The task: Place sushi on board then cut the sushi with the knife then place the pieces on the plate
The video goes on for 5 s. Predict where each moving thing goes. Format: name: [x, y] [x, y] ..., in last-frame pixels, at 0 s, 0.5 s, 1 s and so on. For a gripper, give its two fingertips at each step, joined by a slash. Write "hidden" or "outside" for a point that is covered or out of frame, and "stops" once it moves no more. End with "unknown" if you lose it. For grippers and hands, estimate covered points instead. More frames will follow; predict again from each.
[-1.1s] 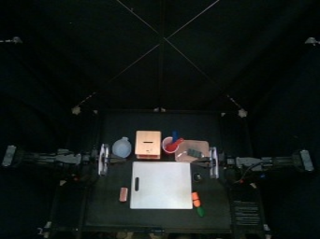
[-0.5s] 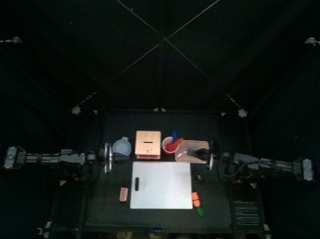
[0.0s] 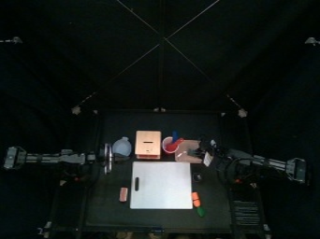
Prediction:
dark green sushi roll: [194, 153] [194, 153] [194, 153] [194, 153] [194, 153] [194, 152] [194, 152] [191, 150] [185, 147] [183, 141] [182, 143]
right gripper: [189, 150]/[188, 154] [191, 149]/[189, 156] [193, 150]/[190, 157] [194, 150]/[191, 156] [194, 151]/[191, 156] [193, 150]/[191, 155] [193, 149]/[190, 154] [191, 147]/[188, 153] [185, 144]/[184, 150] [184, 139]/[182, 147] [183, 142]/[182, 148]

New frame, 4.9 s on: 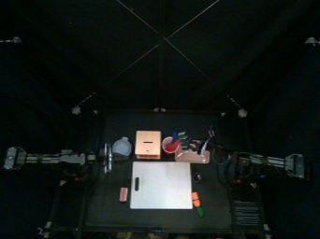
dark green sushi roll: [183, 141] [178, 151] [174, 154] [175, 152] [178, 156] [177, 164] [173, 169] [169, 171] [167, 175] [165, 178] [163, 181]
right gripper: [183, 140]/[182, 146] [179, 149]/[179, 155] [174, 152]/[175, 157] [175, 151]/[175, 156] [177, 155]/[178, 160] [177, 162]/[178, 167] [173, 168]/[174, 173] [169, 170]/[170, 175] [167, 174]/[168, 179] [165, 177]/[166, 182] [163, 180]/[164, 185]

